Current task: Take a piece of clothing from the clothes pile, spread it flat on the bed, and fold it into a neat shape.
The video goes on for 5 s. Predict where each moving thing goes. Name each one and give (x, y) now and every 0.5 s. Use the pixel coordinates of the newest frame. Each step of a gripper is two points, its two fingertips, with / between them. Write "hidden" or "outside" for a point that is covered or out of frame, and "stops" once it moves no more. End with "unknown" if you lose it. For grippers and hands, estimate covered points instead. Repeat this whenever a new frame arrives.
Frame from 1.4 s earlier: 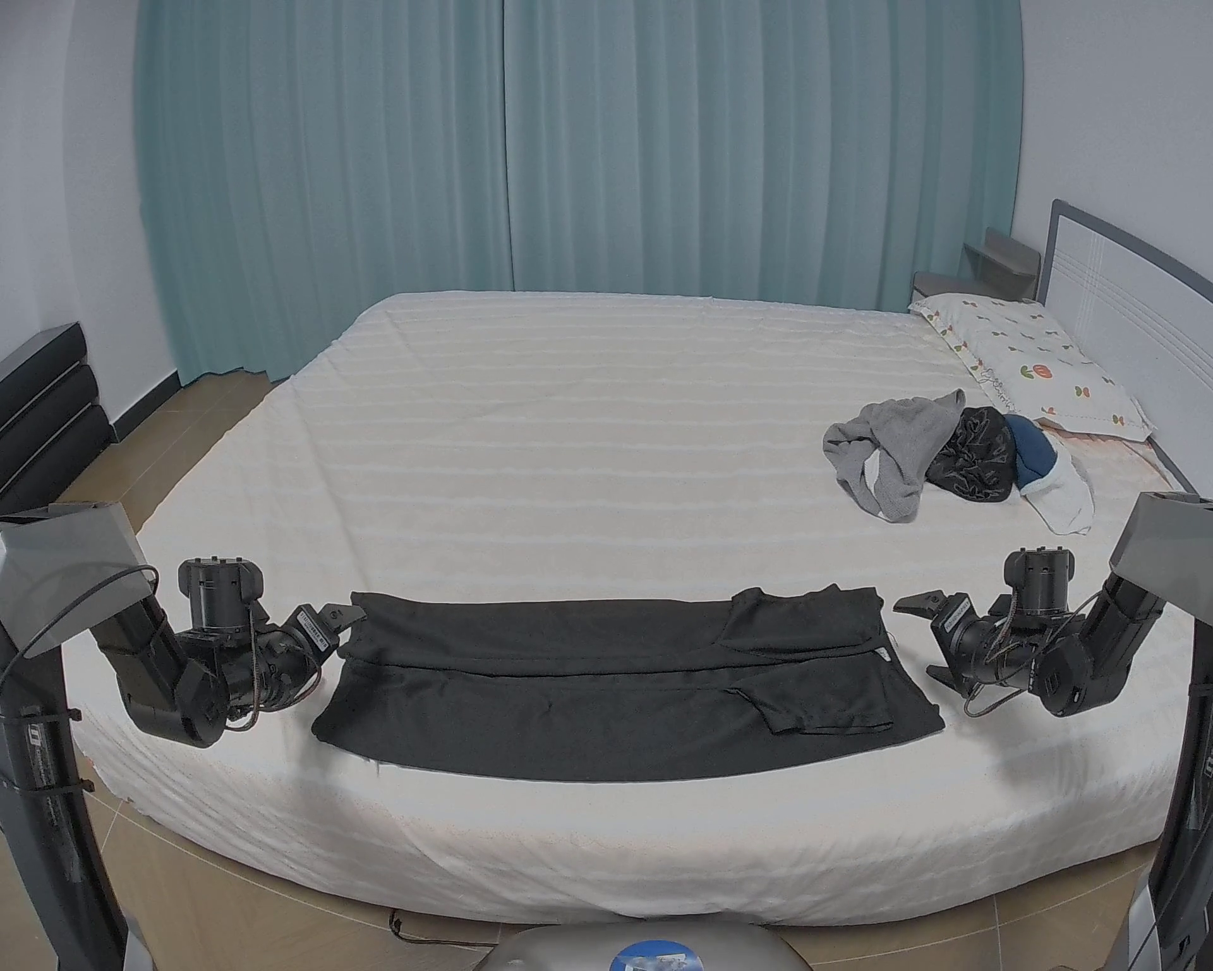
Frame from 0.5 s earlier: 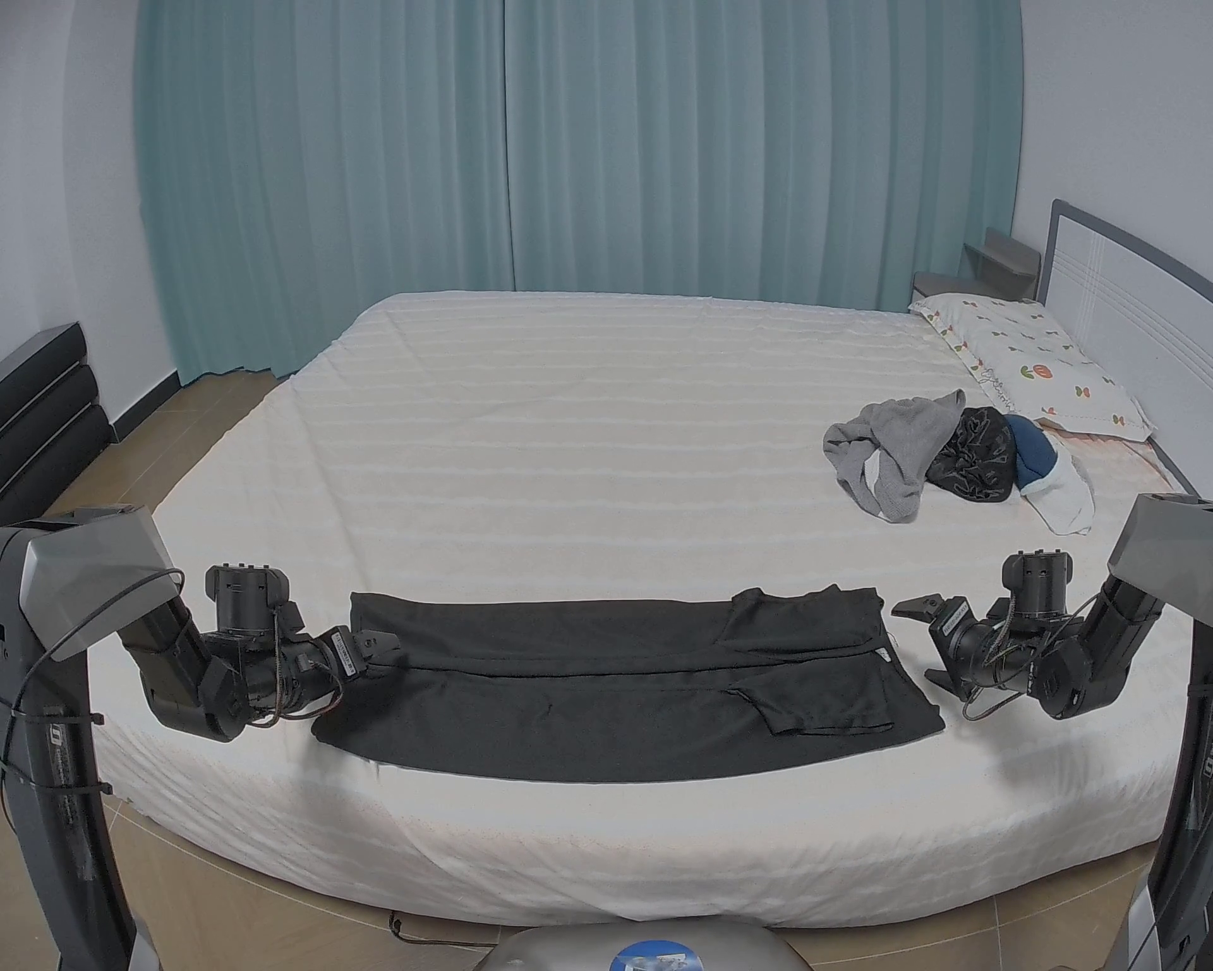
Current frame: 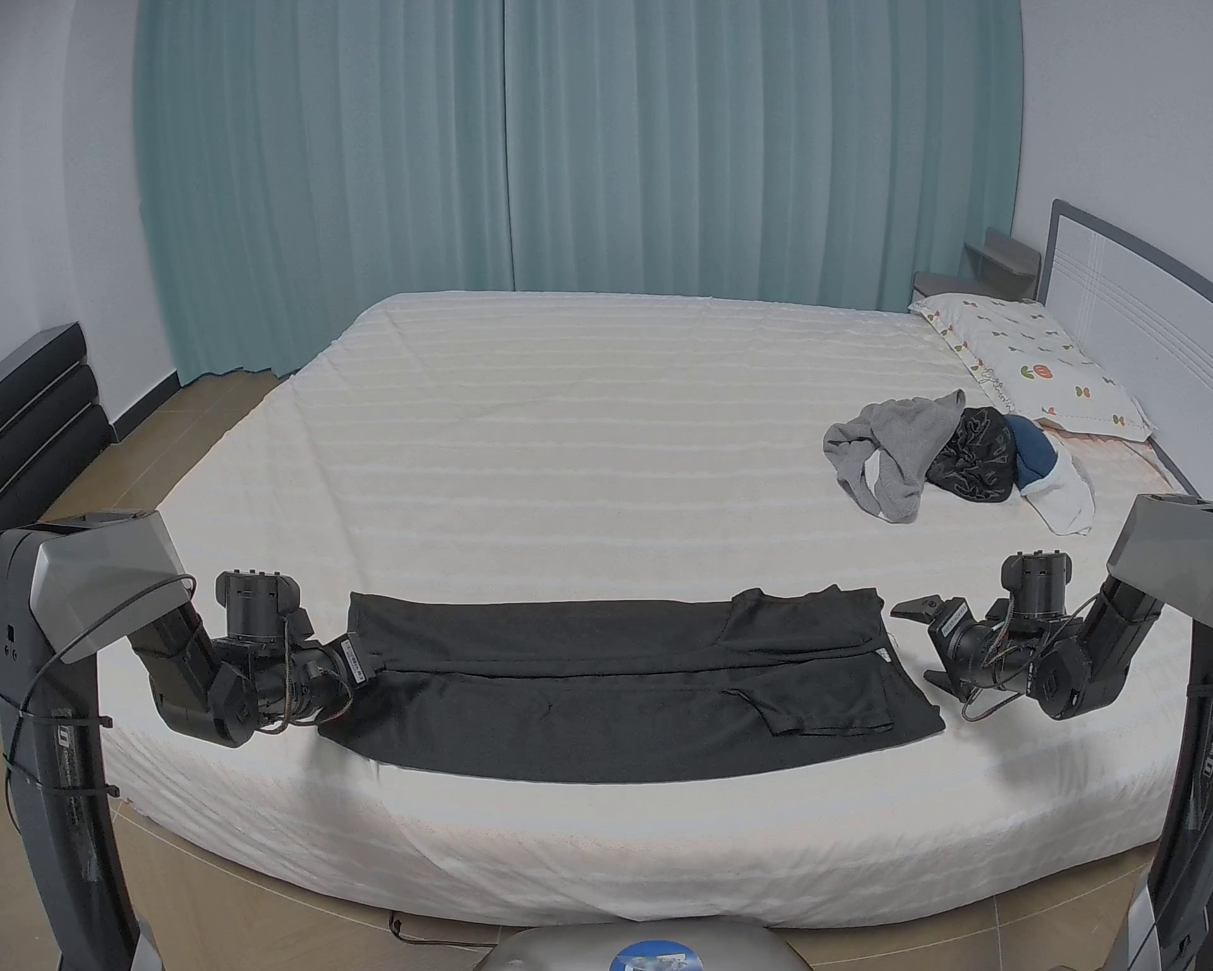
black shirt: (627, 686) (617, 684) (607, 681) (592, 676) (588, 664) (583, 655) (574, 657) (547, 658) (505, 661) (493, 664) (495, 665)
robot's left gripper: (368, 671)/(380, 665) (357, 657)/(361, 655) (331, 642)/(335, 640) (299, 615)/(302, 612) (301, 617)/(305, 614) (313, 593)/(316, 590) (352, 607)/(356, 604) (459, 581)/(464, 578) (537, 572)/(543, 568) (573, 596)/(594, 586) (503, 626)/(583, 579)

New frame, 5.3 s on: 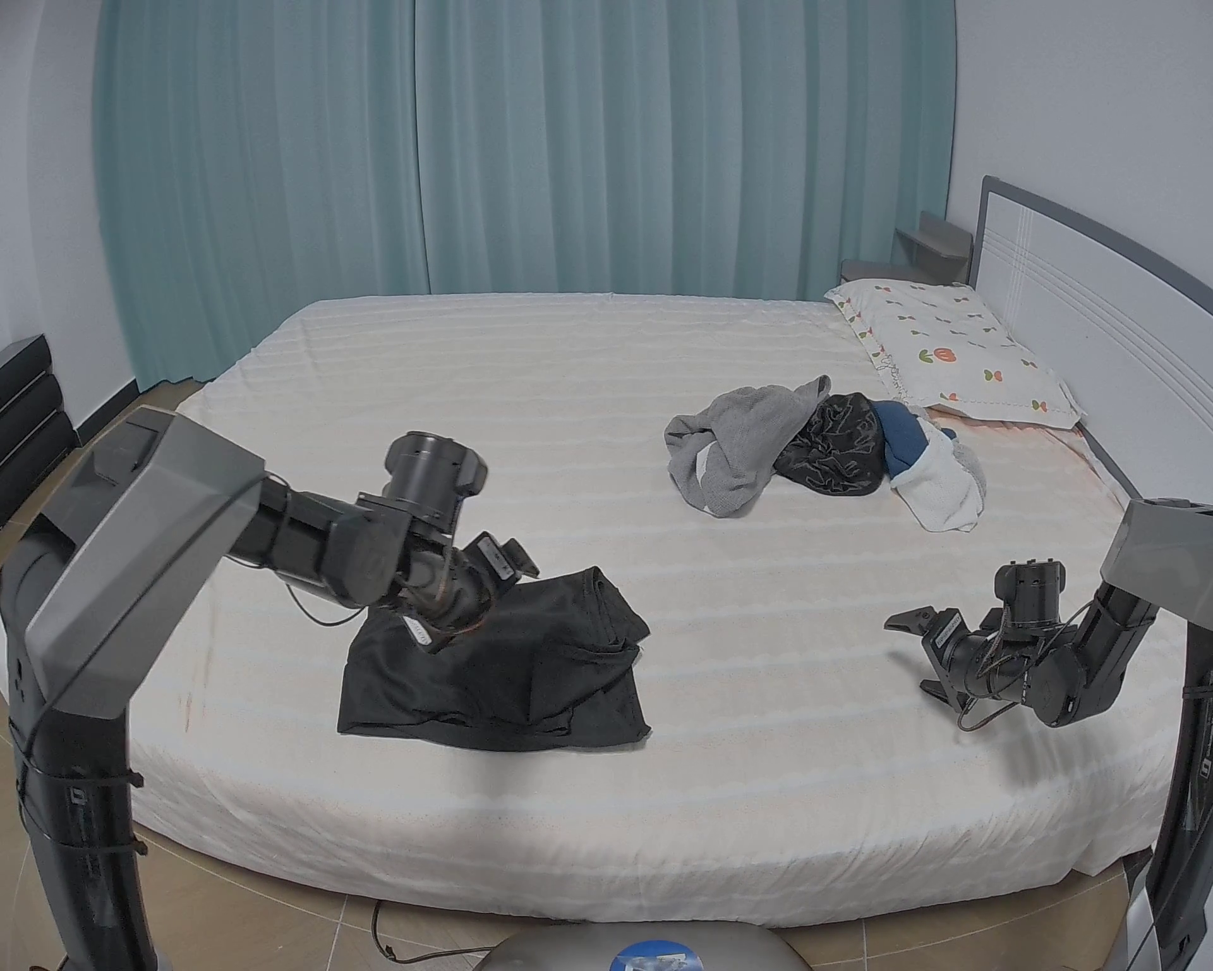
black shirt: (497, 666) (526, 667) (580, 668) (655, 671) (684, 677) stops
robot's left gripper: (463, 638)/(533, 578) (407, 646)/(450, 568) (385, 668)/(419, 590) stops
robot's right gripper: (889, 622)/(921, 682) (876, 627)/(914, 683) (782, 638)/(848, 680) (722, 626)/(801, 657) (738, 655)/(819, 680) (817, 717)/(895, 737) (832, 676)/(900, 704) (782, 656)/(836, 694) (780, 664)/(829, 698) (815, 707)/(818, 709) (851, 692)/(853, 694)

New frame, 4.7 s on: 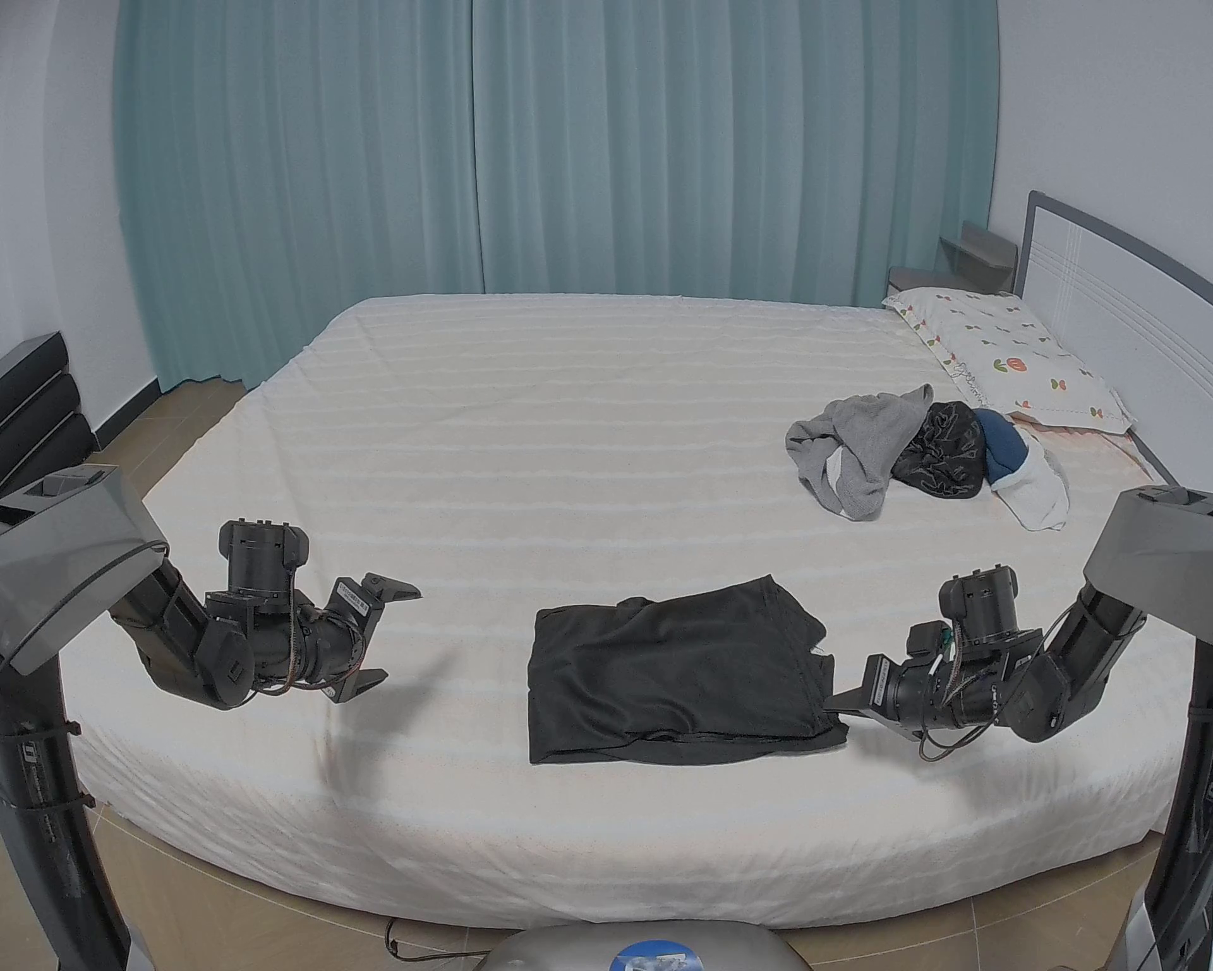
black shirt: (686, 677) (688, 678) (690, 678) (694, 683) (696, 706) stops
robot's right gripper: (828, 702)/(830, 703) (858, 693)/(860, 695) (840, 692)/(880, 712) (802, 592)/(850, 633) (753, 575)/(806, 612) (774, 605)/(778, 607) (805, 597)/(809, 599) (802, 582)/(839, 615) (819, 647)/(865, 692) (818, 701)/(863, 739) (839, 739)/(851, 745)

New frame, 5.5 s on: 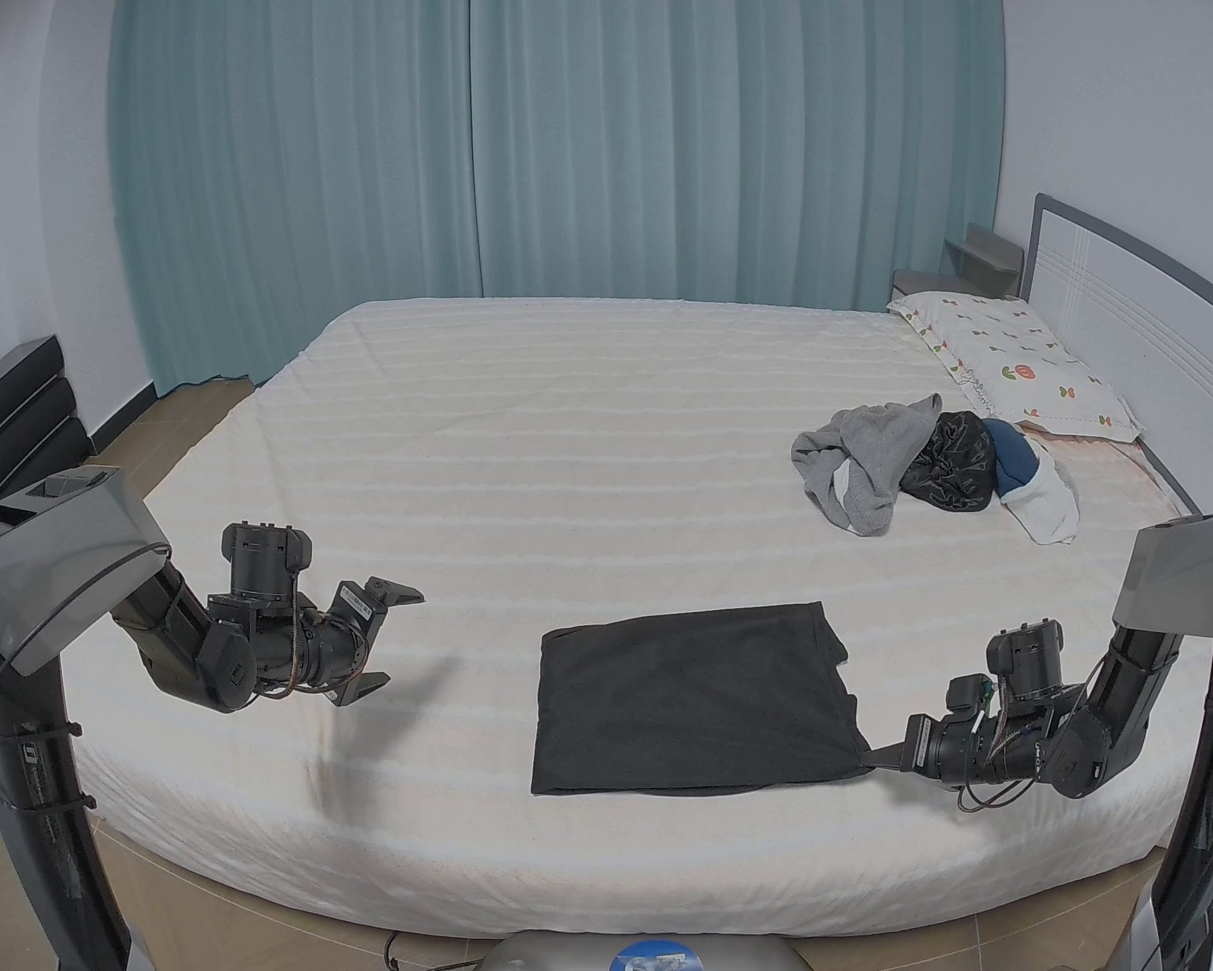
black shirt: (699, 704) (701, 704) (701, 704) (701, 704) (702, 704) (702, 697) (700, 681) (697, 666) (658, 670) (619, 675) (603, 677)
robot's left gripper: (387, 678)/(421, 602) (387, 678)/(421, 602) (388, 677)/(421, 601) (387, 677)/(420, 601) (388, 677)/(420, 601) (387, 678)/(420, 602) (385, 677)/(419, 601) (395, 663)/(429, 588) (422, 662)/(459, 589) (436, 663)/(484, 599) (444, 678)/(501, 627)
robot's right gripper: (864, 756)/(867, 757) (870, 760)/(877, 762) (835, 652)/(883, 687) (789, 575)/(834, 623) (807, 603)/(810, 606) (802, 581)/(836, 620) (843, 606)/(882, 660) (863, 620)/(890, 678) (863, 632)/(891, 689) stops

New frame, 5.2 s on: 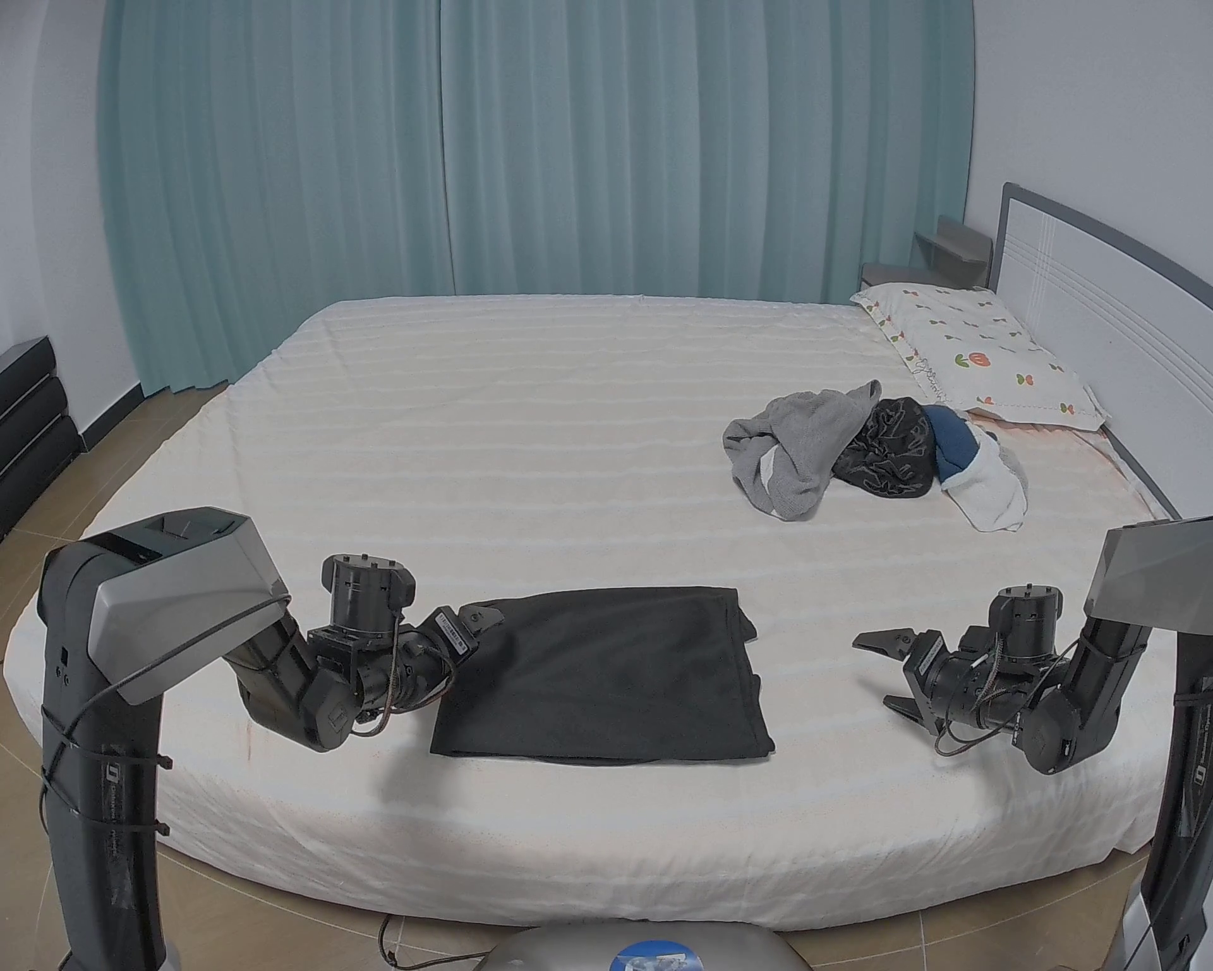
black shirt: (603, 677) (603, 677) (599, 677) (595, 677) (595, 675) (585, 677) (575, 679) (571, 680) (571, 689) stops
robot's left gripper: (443, 671)/(498, 621) (469, 659)/(473, 656) (462, 657)/(465, 654) (455, 653)/(458, 649) (448, 652)/(451, 648) (437, 651)/(440, 647) (428, 650)/(431, 646) (420, 650)/(423, 646) (424, 659)/(427, 655) (402, 692)/(449, 631) (397, 690)/(435, 621)

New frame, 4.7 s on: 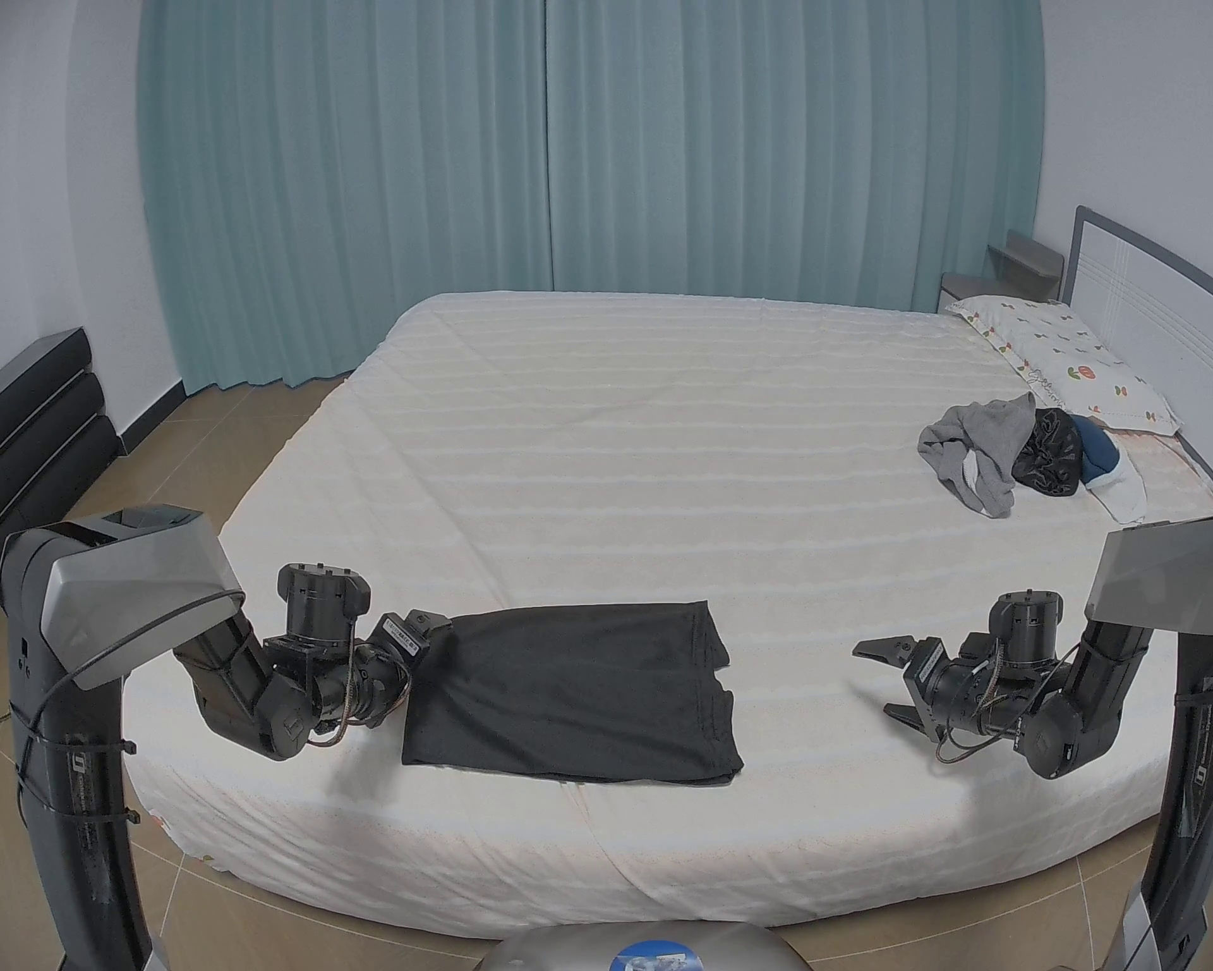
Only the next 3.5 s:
robot's left gripper: (402, 691)/(445, 627) (385, 686)/(421, 616) (302, 603)/(339, 522) (141, 551)/(189, 478) (8, 654)/(50, 622) outside/(5, 719) outside outside/(59, 787)
robot's right gripper: (859, 647)/(888, 704) (862, 623)/(898, 674) (933, 584)/(979, 617) (1039, 659)/(1073, 661) (1071, 850)/(1113, 802) (1101, 874)/(1162, 798) (1135, 823)/(1205, 761) (1143, 813)/(1211, 760)

